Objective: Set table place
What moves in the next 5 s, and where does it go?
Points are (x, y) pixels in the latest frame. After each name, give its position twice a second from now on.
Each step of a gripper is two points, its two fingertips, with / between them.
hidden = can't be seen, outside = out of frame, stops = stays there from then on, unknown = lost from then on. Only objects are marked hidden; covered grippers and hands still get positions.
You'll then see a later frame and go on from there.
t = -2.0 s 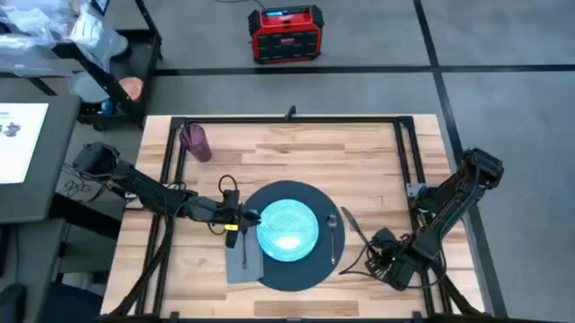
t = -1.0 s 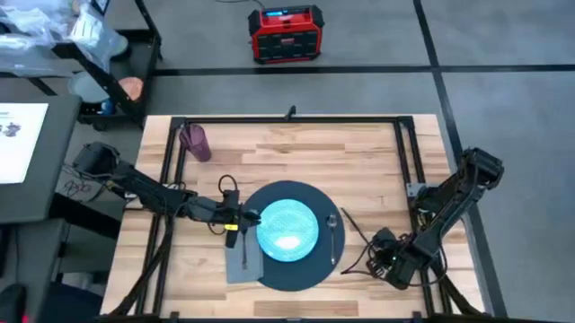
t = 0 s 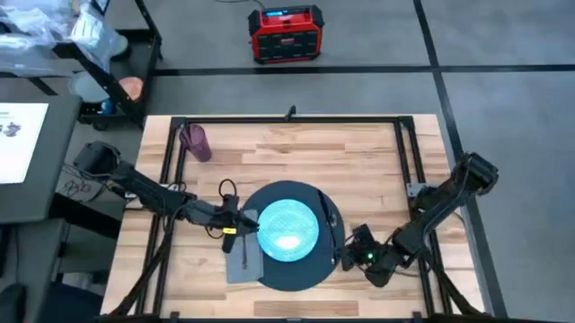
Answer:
silver table knife: (329, 223) (323, 230) (323, 238) stops
left gripper: (259, 230)/(260, 224) (256, 239)/(257, 234) (255, 240)/(256, 235) (255, 240)/(256, 235) (255, 240)/(256, 235) (255, 240)/(256, 236) (255, 240)/(256, 236) (255, 240)/(256, 235) (257, 238)/(259, 233) (259, 235)/(261, 230) (261, 231)/(262, 226)
right gripper: (333, 254)/(337, 250) (321, 260)/(324, 257) (322, 262)/(325, 258) (322, 262)/(325, 258) (321, 262)/(325, 258) (321, 263)/(326, 258) (326, 266)/(330, 258) (333, 264)/(333, 257) (326, 252)/(326, 246) (320, 241)/(321, 236) (322, 240)/(323, 234)

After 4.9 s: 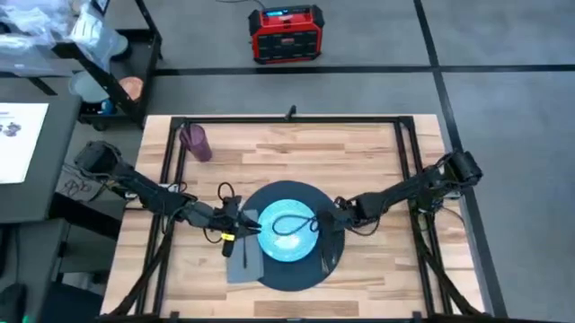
left gripper: (261, 231)/(262, 226) (261, 231)/(262, 225) (261, 231)/(262, 225) (261, 231)/(261, 225) (261, 231)/(261, 225) (261, 231)/(261, 225) (261, 231)/(261, 225) (261, 231)/(261, 225) (261, 231)/(261, 225) (261, 231)/(261, 225) (254, 221)/(255, 215)
right gripper: (322, 238)/(323, 232) (322, 247)/(323, 243) (319, 246)/(320, 241) (318, 244)/(320, 239) (319, 240)/(321, 236) (320, 234)/(322, 229) (322, 229)/(324, 225) (321, 226)/(323, 223) (321, 225)/(323, 221) (321, 224)/(323, 220) (320, 216)/(322, 213)

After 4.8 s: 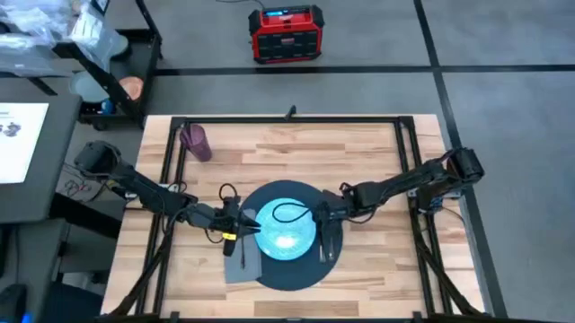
purple cup: (196, 143) (196, 143) (196, 143) (196, 143) (196, 143) (196, 143) (196, 143) hidden hidden (235, 141) (279, 148)
left gripper: (261, 231)/(261, 225) (245, 206)/(245, 201) (222, 174)/(219, 169) (209, 157)/(203, 148) (205, 158)/(201, 142) (198, 156)/(201, 140) (194, 152)/(202, 139) (195, 148)/(202, 140) (195, 142)/(202, 136) (226, 146)/(232, 138) (277, 155)/(281, 146)
right gripper: (321, 223)/(323, 220) (319, 206)/(321, 203) (318, 193)/(319, 189) (327, 197)/(326, 188) (339, 202)/(336, 189) (343, 205)/(338, 191) (344, 209)/(338, 194) (345, 211)/(339, 196) (345, 211)/(339, 196) (356, 213)/(351, 197) (362, 216)/(358, 201)

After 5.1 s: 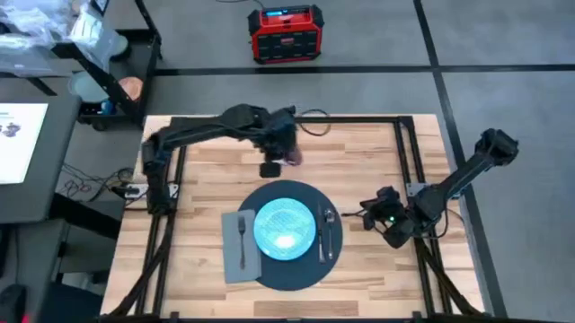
purple cup: (289, 150) (300, 158) (311, 165) (311, 165) (309, 163) (309, 163) (309, 163) (309, 163) (310, 164) (313, 165) (320, 169)
left gripper: (288, 157)/(291, 148) (299, 165)/(302, 156) (310, 173)/(313, 164) (309, 174)/(314, 163) (305, 173)/(313, 160) (296, 170)/(303, 158) (277, 180)/(280, 173) (252, 187)/(252, 182) (249, 190)/(249, 185) stops
right gripper: (363, 217)/(359, 202) (362, 219)/(358, 204) (361, 221)/(357, 206) (361, 222)/(356, 207) (360, 223)/(356, 207) (359, 224)/(355, 208) (355, 224)/(351, 209) (341, 206)/(336, 193) (317, 173)/(312, 166) stops

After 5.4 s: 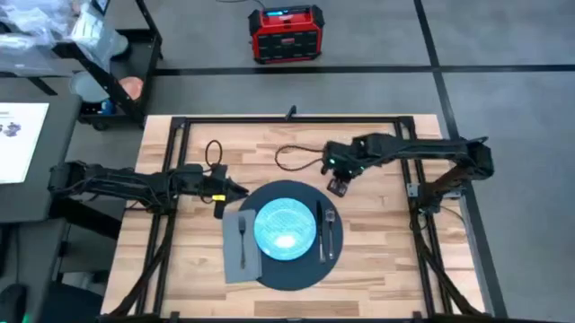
purple cup: (338, 175) (352, 181) stops
left gripper: (249, 196)/(250, 191) (249, 196)/(249, 191) (249, 196)/(249, 191) (249, 196)/(249, 191) (249, 196)/(249, 191) (241, 191)/(241, 185) (223, 188)/(223, 182) (219, 187)/(220, 180) (219, 183)/(220, 177) (220, 182)/(221, 175) (226, 188)/(226, 182)
right gripper: (335, 182)/(332, 175) (349, 188)/(346, 180) (349, 188)/(346, 180) (349, 190)/(344, 179) (356, 186)/(350, 174) (364, 193)/(362, 188) (357, 209)/(356, 205) (353, 201)/(352, 197) (356, 198)/(356, 194) stops

